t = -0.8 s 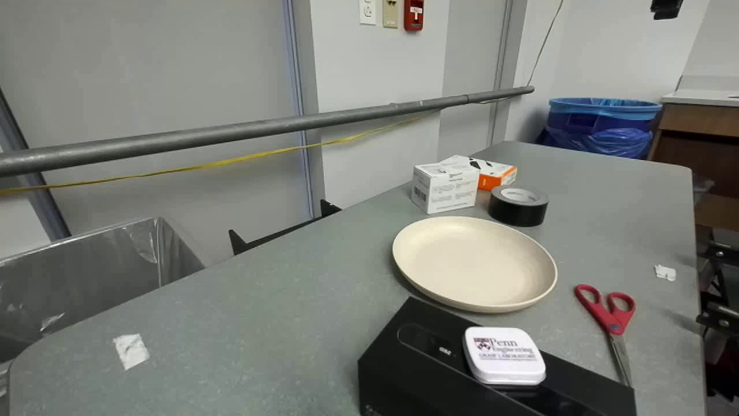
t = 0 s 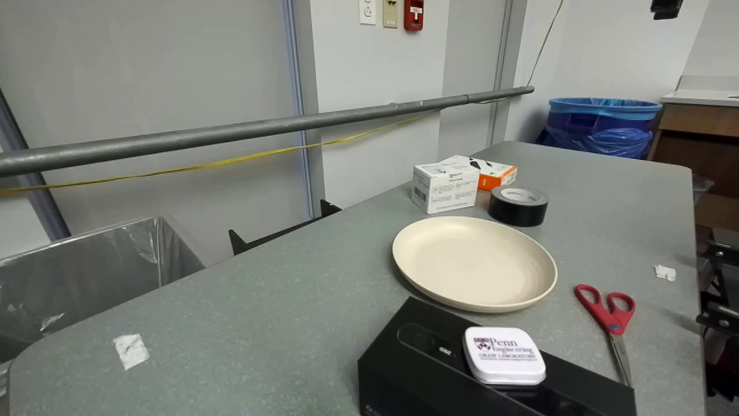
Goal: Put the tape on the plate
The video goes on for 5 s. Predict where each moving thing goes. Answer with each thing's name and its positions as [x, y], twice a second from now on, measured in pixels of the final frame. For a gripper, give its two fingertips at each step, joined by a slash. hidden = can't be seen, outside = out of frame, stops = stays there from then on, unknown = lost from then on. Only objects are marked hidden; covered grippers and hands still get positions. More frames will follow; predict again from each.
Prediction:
black tape roll: [518, 206] [518, 206] [518, 206] [518, 206] [518, 206] [518, 206] [518, 206] [518, 206] [518, 206] [523, 193] [528, 178]
gripper: [667, 14]/[665, 7] [603, 59]/[590, 64] [572, 117]/[555, 127] [571, 114]/[554, 124] [547, 146]/[523, 158] [526, 172]/[501, 185] [511, 186]/[486, 199] [511, 189]/[487, 204] [520, 203]/[500, 216] [513, 206]/[505, 210] [516, 180]/[509, 184]

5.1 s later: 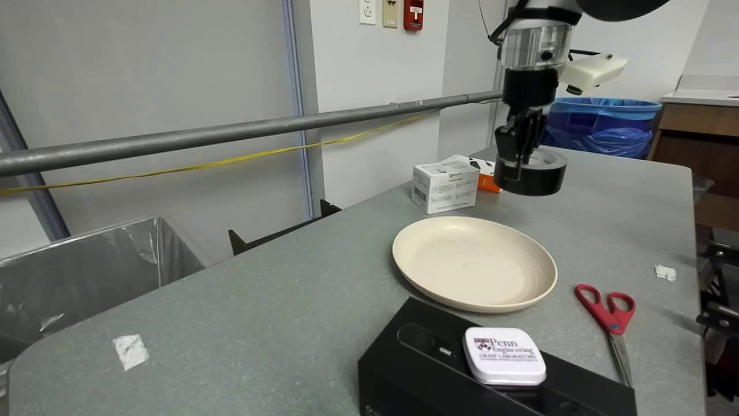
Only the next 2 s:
black tape roll: [530, 171] [533, 172] [527, 184] [497, 212] [468, 241]
gripper: [518, 174]/[511, 178] [523, 173]/[517, 178] [517, 187]/[512, 193] [487, 227]/[484, 236] [453, 259]/[450, 269]

